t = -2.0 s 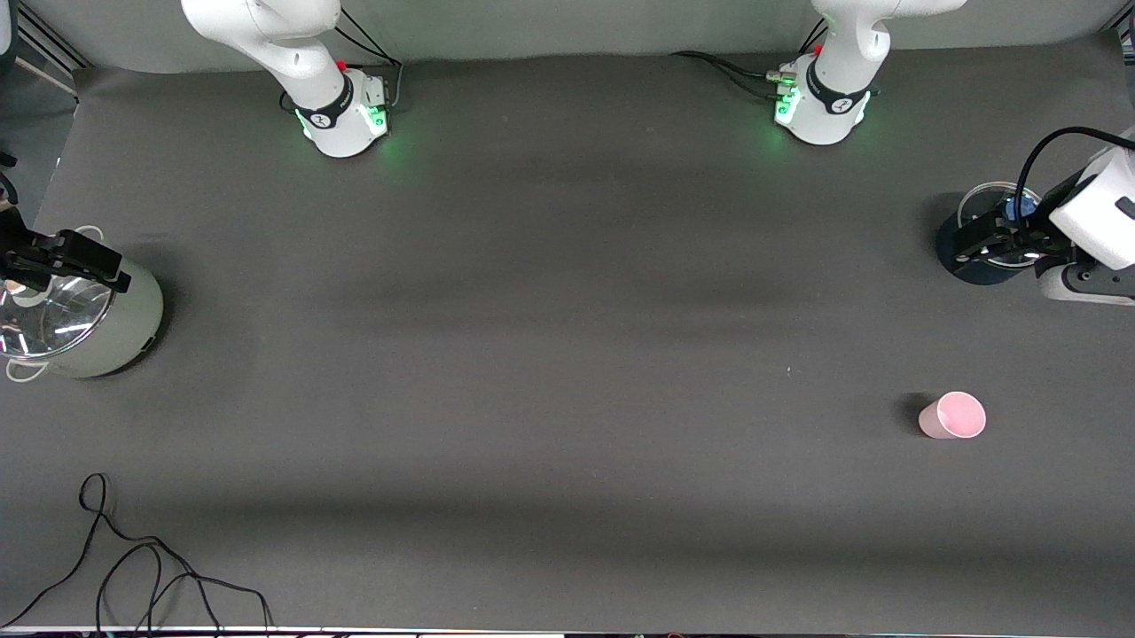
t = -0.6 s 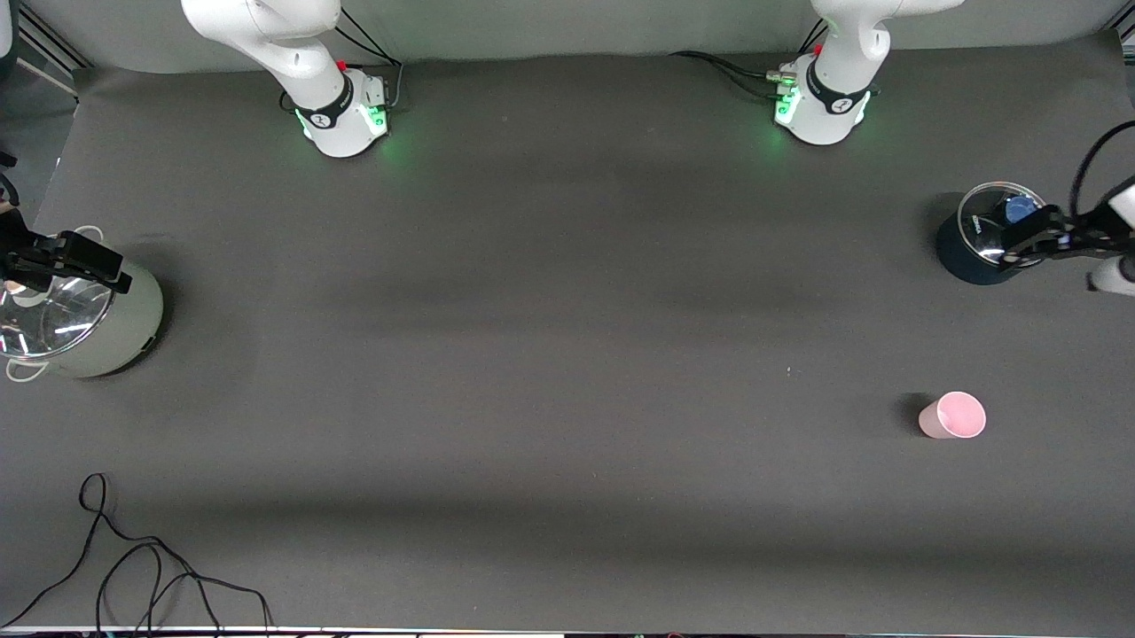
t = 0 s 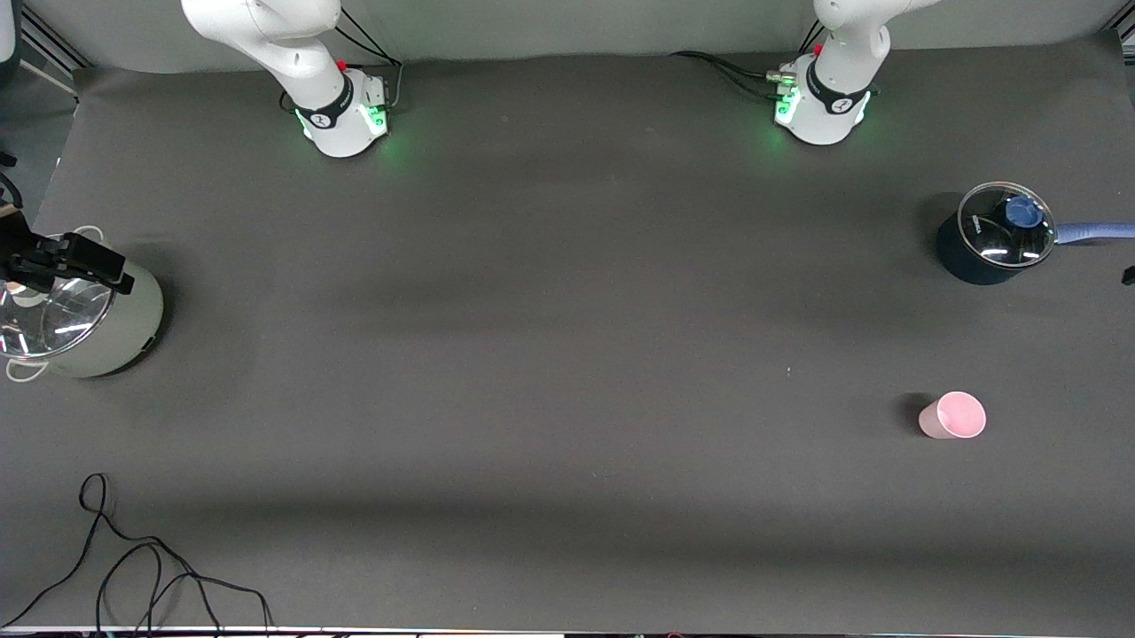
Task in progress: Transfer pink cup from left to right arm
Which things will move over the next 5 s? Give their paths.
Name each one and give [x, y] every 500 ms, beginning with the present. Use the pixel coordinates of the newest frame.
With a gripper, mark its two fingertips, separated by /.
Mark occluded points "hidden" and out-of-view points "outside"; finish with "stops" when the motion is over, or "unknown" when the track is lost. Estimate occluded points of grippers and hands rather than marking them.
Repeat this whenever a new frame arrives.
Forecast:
robot's left gripper: [1128, 279]/outside outside [1075, 356]/[1108, 407] [1037, 384]/[1068, 434] [997, 400]/[1025, 448] [990, 395]/[1017, 442] [975, 381]/[999, 428] [968, 377]/[991, 423] [955, 379]/[977, 425] [935, 389]/[956, 435] [928, 394]/[950, 440]

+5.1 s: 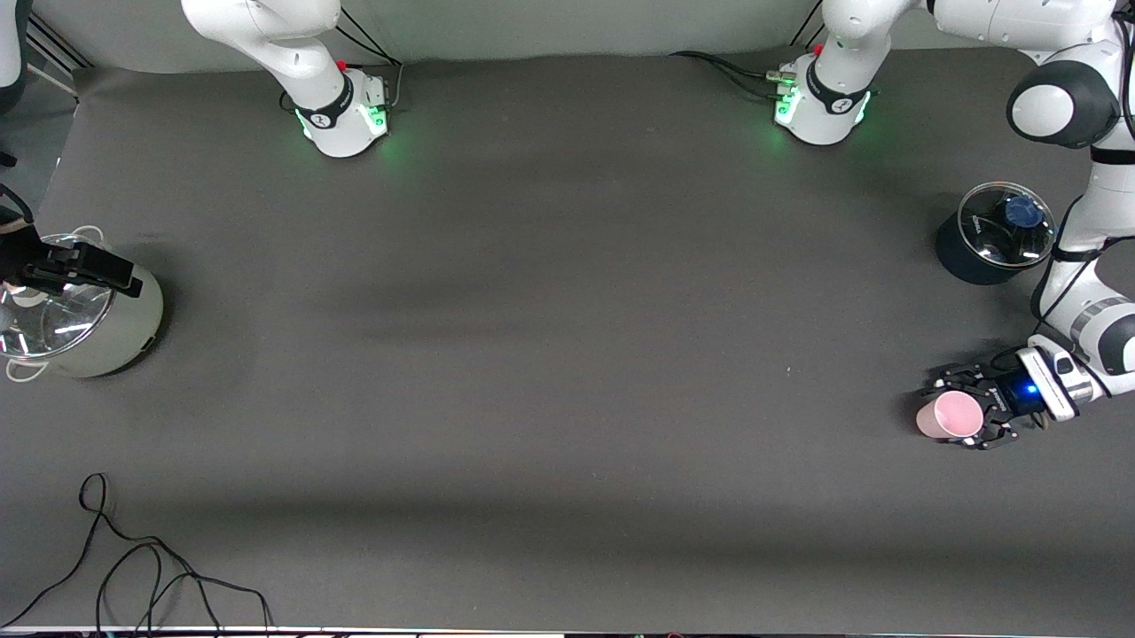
pink cup: [949, 415] [958, 420] [964, 428] [963, 443] [884, 409] [778, 363] [673, 314] [635, 288] [625, 280] stops
robot's left gripper: [926, 397]/[948, 441] [925, 408]/[941, 440] [947, 419]/[964, 454] [933, 424]/[951, 463] [863, 396]/[886, 436] [745, 348]/[773, 385] [633, 295]/[664, 328] [613, 280]/[645, 315] [597, 270]/[630, 306] stops
robot's right gripper: [65, 288]/[136, 290] [65, 288]/[136, 290] [65, 288]/[136, 289] [60, 286]/[130, 288] [57, 286]/[127, 288] [97, 287]/[157, 283] [212, 261]/[266, 273] [361, 265]/[404, 307] [468, 267]/[506, 312] [524, 229]/[572, 265] [548, 236]/[600, 267]

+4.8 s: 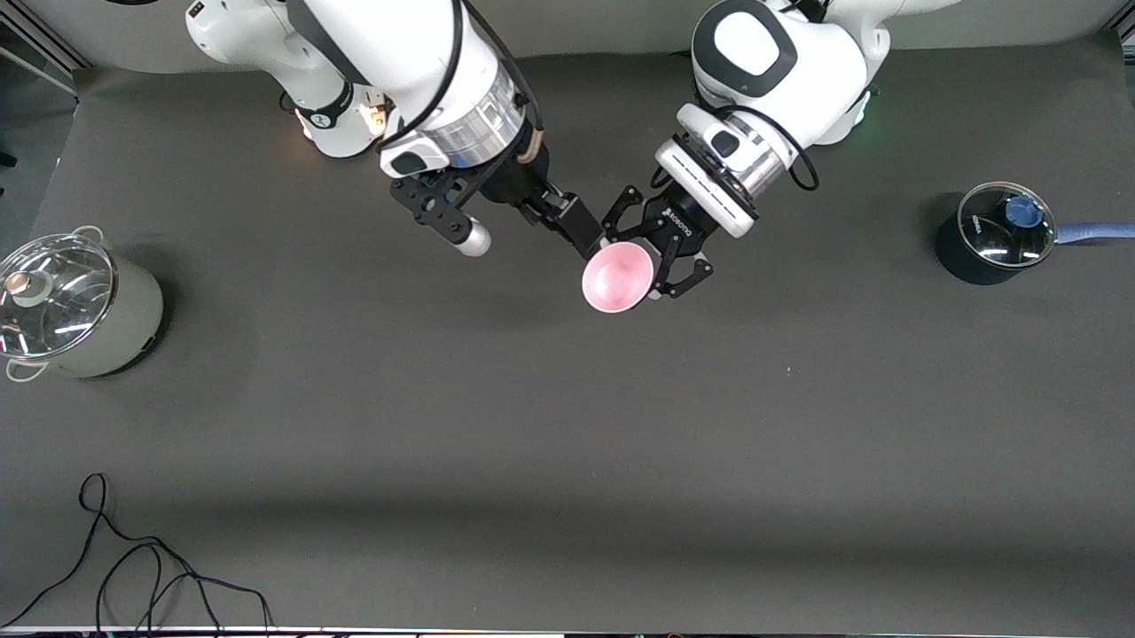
pink cup: [619, 276] [617, 276] [619, 278] [611, 278] [609, 294] [593, 315] [522, 330] [371, 339] [292, 362] [289, 381] [287, 387]
robot's left gripper: [593, 270]/[627, 305] [592, 269]/[627, 304] [594, 272]/[629, 306] [593, 272]/[628, 306] [592, 260]/[643, 310] [599, 266]/[652, 314] [687, 323]/[751, 361] [808, 376]/[868, 421] [909, 346]/[954, 403] [955, 296]/[993, 349] [943, 276]/[1000, 313]
robot's right gripper: [540, 222]/[590, 255] [565, 256]/[617, 285] [585, 276]/[602, 285] [586, 278]/[599, 284] [585, 286]/[586, 286] [583, 287]/[584, 287] [489, 326]/[490, 327] [332, 327]/[333, 327] [262, 359]/[263, 359] [262, 376]/[263, 376] [262, 382]/[264, 382]

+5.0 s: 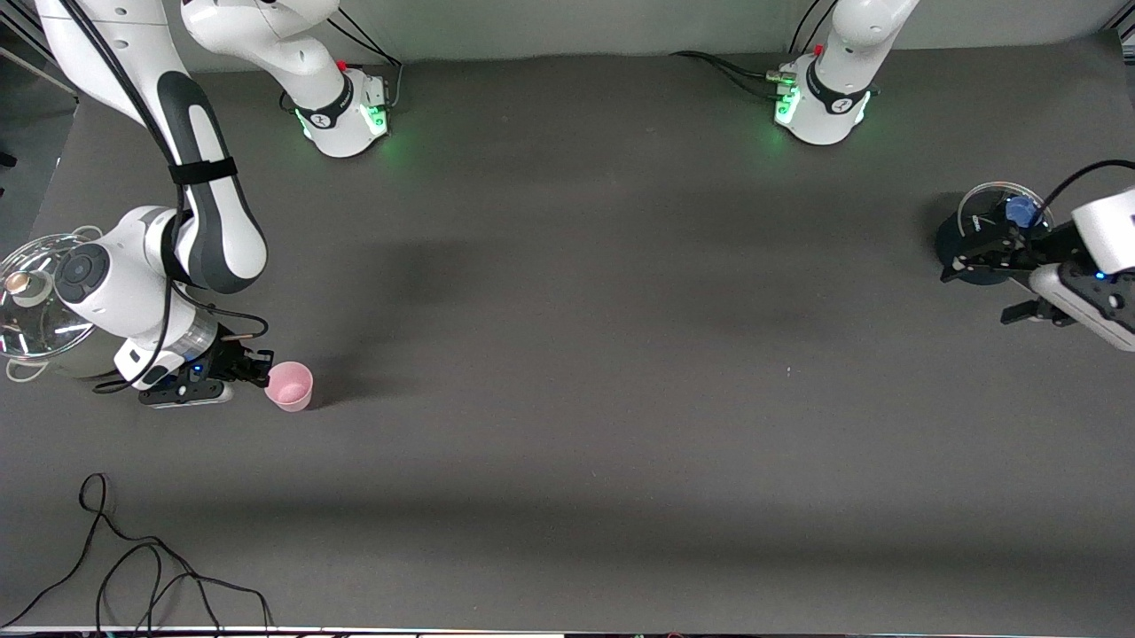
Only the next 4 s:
robot's left gripper: [945, 277]/[1000, 315] [967, 267]/[1035, 289] [951, 270]/[1022, 277] stops
robot's right gripper: [262, 382]/[264, 382] [261, 387]/[266, 387] [238, 378]/[278, 374] [147, 328]/[197, 321] [64, 270]/[127, 268] [74, 267]/[137, 266] [90, 266]/[157, 264] stops

